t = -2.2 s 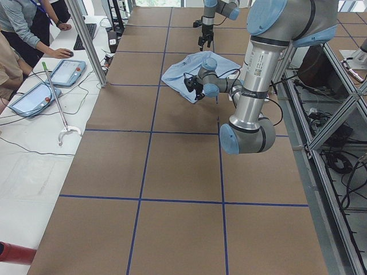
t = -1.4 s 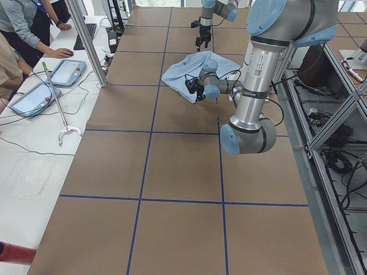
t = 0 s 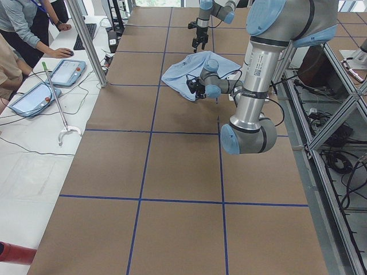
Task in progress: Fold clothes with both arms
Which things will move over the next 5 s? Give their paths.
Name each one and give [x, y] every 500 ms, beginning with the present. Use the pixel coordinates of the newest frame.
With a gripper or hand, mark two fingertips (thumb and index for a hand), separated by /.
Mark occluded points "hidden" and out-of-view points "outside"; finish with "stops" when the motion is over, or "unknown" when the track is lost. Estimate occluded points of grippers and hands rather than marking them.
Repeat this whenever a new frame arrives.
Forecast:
light blue shirt: [199, 74] [193, 77] [183, 81] [175, 84] stops
robot's left gripper: [196, 97]/[196, 97] [182, 100]/[182, 100] [154, 96]/[154, 96] [140, 97]/[140, 97] [143, 96]/[142, 89] [150, 95]/[149, 87] stops
robot's right gripper: [195, 53]/[202, 50] [195, 53]/[202, 50] [193, 52]/[200, 50] [191, 52]/[198, 50] [191, 60]/[197, 57] [197, 68]/[200, 64] [198, 72]/[200, 68] [198, 73]/[199, 71] [198, 73]/[199, 71] [199, 72]/[199, 72] [200, 69]/[200, 69]

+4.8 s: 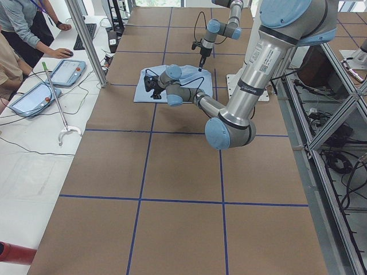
robot's left gripper: [152, 97]/[150, 90] [152, 97]/[150, 90] [152, 97]/[150, 89] [152, 96]/[151, 89] [157, 91]/[155, 84] [160, 89]/[158, 82] [160, 89]/[158, 82] [160, 89]/[158, 82] [161, 90]/[159, 83] [183, 89]/[180, 82] [208, 95]/[204, 89]

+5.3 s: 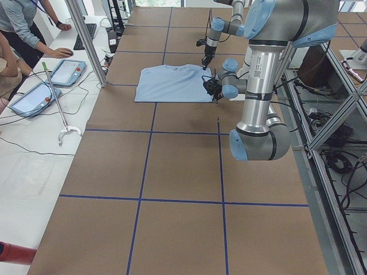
robot's left gripper: [212, 100]/[208, 93] [214, 102]/[209, 96] [214, 102]/[211, 97] [212, 99]/[212, 99] [214, 91]/[214, 90] [221, 76]/[221, 76] [205, 67]/[205, 66] [183, 74]/[183, 74] [167, 80]/[167, 80] [156, 88]/[156, 88] [145, 96]/[143, 87]
robot's right gripper: [204, 70]/[204, 70] [204, 70]/[204, 70] [204, 70]/[204, 70] [204, 70]/[204, 70] [205, 69]/[206, 68] [214, 60]/[214, 60] [200, 54]/[200, 54] [179, 56]/[179, 56] [171, 60]/[171, 60] [165, 64]/[165, 64] [148, 63]/[153, 60]

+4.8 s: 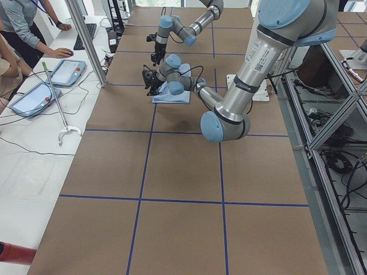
hand of person in grey shirt on the left: [67, 51]/[73, 53] [67, 51]/[73, 53] [67, 51]/[73, 53] [65, 50]/[71, 53] [57, 46]/[60, 49] [50, 43]/[52, 46] outside outside outside outside outside
hand of person in grey shirt on the right: [63, 30]/[68, 30] [63, 30]/[68, 30] [63, 30]/[68, 30] [64, 29]/[69, 29] [68, 23]/[72, 22] [71, 18]/[75, 18] outside outside outside outside [46, 11]/[50, 12]
robot's left gripper: [148, 94]/[147, 90] [147, 94]/[145, 82] [151, 87]/[149, 74] stops
robot's right gripper: [156, 66]/[158, 65] [147, 59]/[153, 56] [163, 66]/[165, 64] [171, 73]/[171, 73] [165, 76]/[165, 76] [148, 67]/[148, 67] [149, 69]/[149, 69] [167, 77]/[167, 77] [172, 80]/[172, 80] [160, 77]/[160, 77] [147, 70]/[147, 70]

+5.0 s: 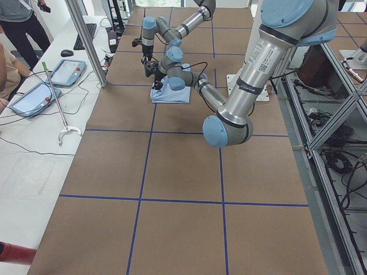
hand of person in beige shirt on the right: outside outside outside outside outside [40, 53]/[44, 53] [24, 28]/[27, 25] [18, 21]/[19, 16] [17, 21]/[16, 15] [21, 27]/[19, 22] [26, 37]/[26, 35]
robot's left gripper: [153, 88]/[151, 75] [163, 88]/[162, 78] [167, 84]/[167, 83] [166, 87]/[166, 87] [150, 92]/[150, 92] [135, 93]/[135, 93] [139, 98]/[139, 98] [149, 115]/[149, 115] [164, 142]/[164, 142] [173, 169]/[177, 158] [185, 178]/[191, 160]
robot's right gripper: [147, 69]/[147, 69] [147, 57]/[147, 57] [155, 47]/[155, 47] [159, 44]/[159, 44] [159, 44]/[159, 44] [160, 45]/[160, 45] [161, 40]/[161, 40] [165, 24]/[165, 24] [177, 11]/[177, 11] [185, 8]/[185, 5] [186, 8]/[187, 3]

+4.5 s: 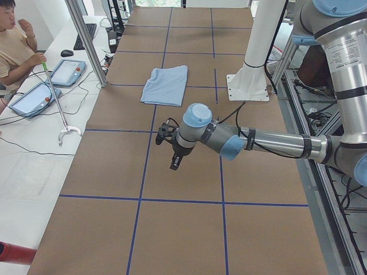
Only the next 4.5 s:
reacher stick with green handle: [59, 107] [59, 106] [58, 105] [54, 97] [32, 58] [22, 37] [25, 33] [27, 29] [23, 33] [18, 37]
hand of person in beige shirt on the left: [43, 55]/[46, 59] [42, 57]/[45, 62] [41, 59]/[44, 65] [38, 59]/[42, 65] [29, 51]/[33, 54] [25, 48]/[29, 50] [26, 48]/[30, 50] [27, 49]/[32, 51] [31, 50]/[36, 53] [35, 52]/[40, 55]
hand of person in beige shirt on the right: [21, 26]/[19, 21] [26, 36]/[26, 34] [31, 46]/[33, 47] [35, 54]/[39, 57] [34, 53]/[37, 56] [32, 51]/[33, 54] [29, 47]/[27, 49] [25, 44]/[21, 45] [26, 46]/[22, 48] [26, 48]/[23, 51]
robot's left gripper: [173, 168]/[176, 158] [185, 178]/[190, 160] [194, 184]/[198, 165] [196, 185]/[199, 166] [196, 186]/[199, 167] [195, 186]/[198, 167] [195, 188]/[198, 168] [193, 187]/[197, 168] stops

